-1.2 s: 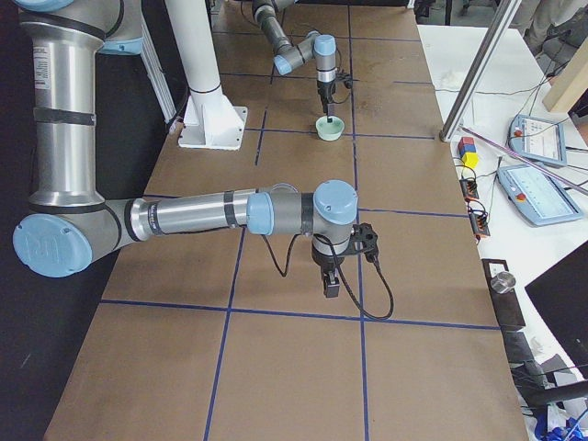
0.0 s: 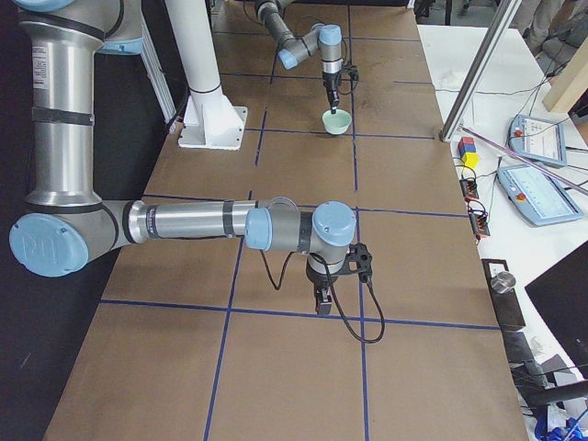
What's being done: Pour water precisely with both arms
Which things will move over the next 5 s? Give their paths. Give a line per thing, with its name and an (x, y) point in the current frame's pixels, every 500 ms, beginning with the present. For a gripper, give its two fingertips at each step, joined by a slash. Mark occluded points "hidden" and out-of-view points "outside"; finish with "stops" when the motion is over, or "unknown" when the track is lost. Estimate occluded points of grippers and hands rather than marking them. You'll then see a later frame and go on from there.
pale green bowl: (336, 122) (339, 99) (334, 81) (330, 62) (327, 49) stops
robot's left gripper: (335, 111)/(335, 111) (341, 85)/(341, 86) (342, 58)/(342, 58) (334, 40)/(334, 40) (329, 41)/(329, 41) (328, 42)/(328, 42) (328, 42)/(328, 42) (329, 42)/(329, 42) (330, 40)/(330, 43) (334, 32)/(333, 37) (338, 17)/(335, 23)

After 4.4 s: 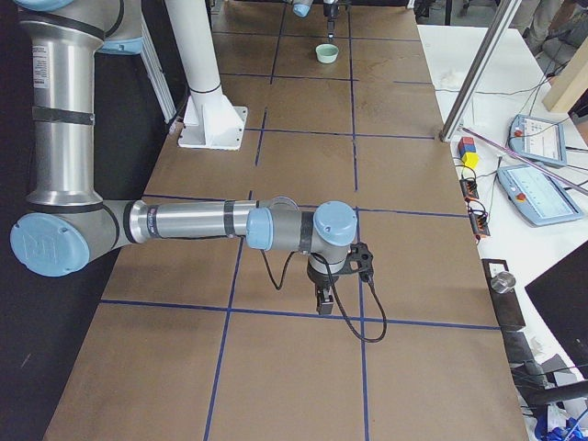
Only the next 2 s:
robot's left gripper: (333, 35)/(332, 39) (337, 21)/(335, 27) (338, 1)/(334, 9) outside outside

